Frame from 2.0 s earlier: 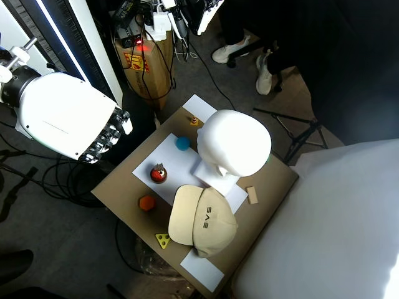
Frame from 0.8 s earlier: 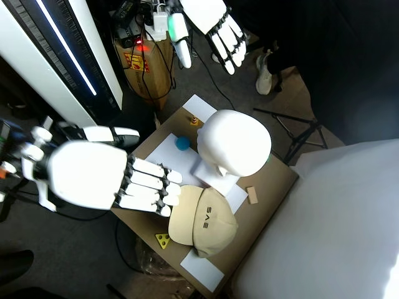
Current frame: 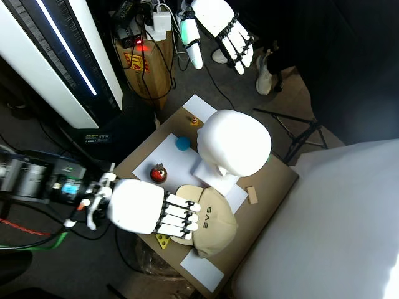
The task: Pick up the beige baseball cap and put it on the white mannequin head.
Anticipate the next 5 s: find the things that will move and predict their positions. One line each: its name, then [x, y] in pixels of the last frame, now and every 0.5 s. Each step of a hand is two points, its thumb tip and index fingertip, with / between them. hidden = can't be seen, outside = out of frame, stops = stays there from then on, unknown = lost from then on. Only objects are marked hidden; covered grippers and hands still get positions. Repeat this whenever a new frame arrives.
beige baseball cap: [203, 220] [203, 220] [203, 220] [203, 220] [204, 220] [204, 220] [202, 220] [209, 221] [218, 220] [233, 220] [263, 222]
left robot hand: [170, 203]/[200, 207] [175, 207]/[200, 209] [181, 210]/[205, 211] [187, 212]/[211, 213] [191, 214]/[215, 214] [193, 215]/[217, 215] [196, 216]/[207, 212] [205, 215]/[215, 211] [216, 205]/[228, 201] [236, 194]/[249, 187] [271, 190]/[286, 178]
right robot hand: [199, 69]/[242, 73] [200, 74]/[242, 79] [203, 79]/[244, 84] [206, 83]/[247, 88] [209, 85]/[249, 90] [212, 84]/[250, 89] [213, 84]/[251, 90] [214, 84]/[252, 88] [214, 82]/[252, 86] stops

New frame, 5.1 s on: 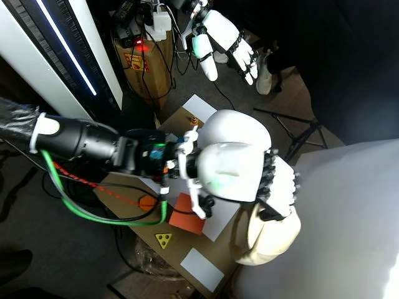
beige baseball cap: [269, 223] [287, 182] [262, 152] [246, 140] [234, 137] [228, 137] [224, 138] stops
left robot hand: [278, 190]/[294, 177] [296, 143]/[314, 129] [247, 114]/[261, 98] [219, 108]/[232, 94] [205, 110]/[218, 99] [198, 113]/[211, 101] [195, 116]/[208, 102] [194, 116]/[206, 103] [190, 119]/[203, 110] [184, 123]/[204, 119] [174, 122]/[195, 119]
right robot hand: [214, 80]/[251, 84] [214, 77]/[252, 81] [235, 72]/[269, 74] [226, 69]/[261, 72] [214, 74]/[249, 77] [212, 75]/[245, 78] [208, 80]/[243, 87] [205, 82]/[240, 90] [205, 82]/[242, 90] [207, 81]/[248, 89] [203, 78]/[241, 83]

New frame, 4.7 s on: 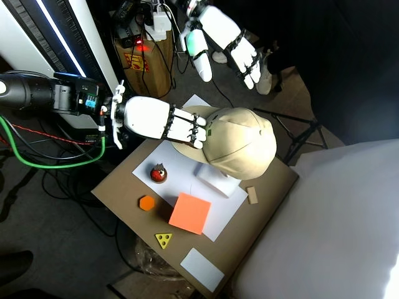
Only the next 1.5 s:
left robot hand: [181, 124]/[206, 122] [169, 120]/[187, 117] [156, 116]/[168, 112] [143, 112]/[150, 107]
right robot hand: [208, 81]/[251, 88] [200, 76]/[234, 80] [193, 71]/[218, 71] [186, 67]/[201, 62]

